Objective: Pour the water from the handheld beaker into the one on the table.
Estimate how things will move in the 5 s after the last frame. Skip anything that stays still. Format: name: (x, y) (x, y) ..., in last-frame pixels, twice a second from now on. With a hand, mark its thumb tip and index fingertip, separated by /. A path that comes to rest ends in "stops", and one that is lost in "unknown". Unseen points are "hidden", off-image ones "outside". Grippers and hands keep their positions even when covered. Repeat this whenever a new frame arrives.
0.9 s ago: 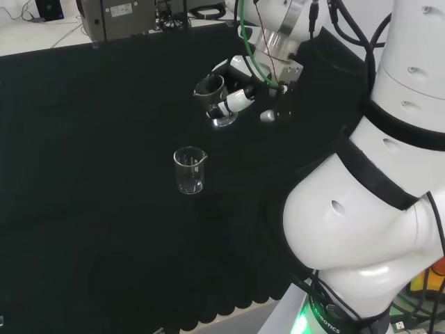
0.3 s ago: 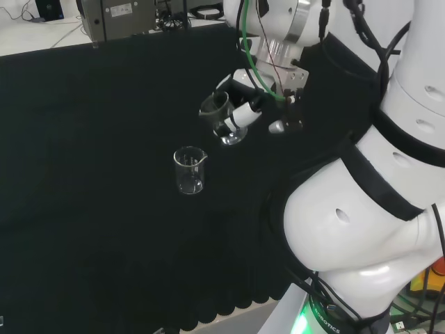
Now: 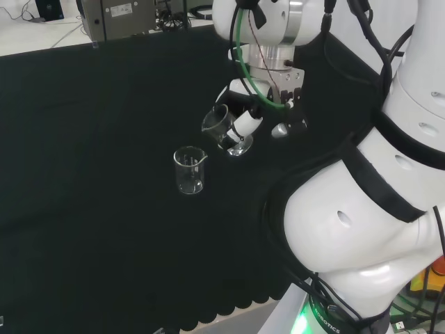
clear glass beaker: (227, 130) (225, 138) (224, 140) (223, 141) (222, 142) (220, 139) (216, 138) (214, 139) (212, 140) stops
five-fingered robot hand: (222, 145)/(215, 110) (220, 154)/(211, 120) (219, 155)/(209, 123) (218, 157)/(207, 126) (218, 158)/(206, 128) (216, 155)/(204, 127) (212, 153)/(201, 125) (211, 155)/(200, 127) stops

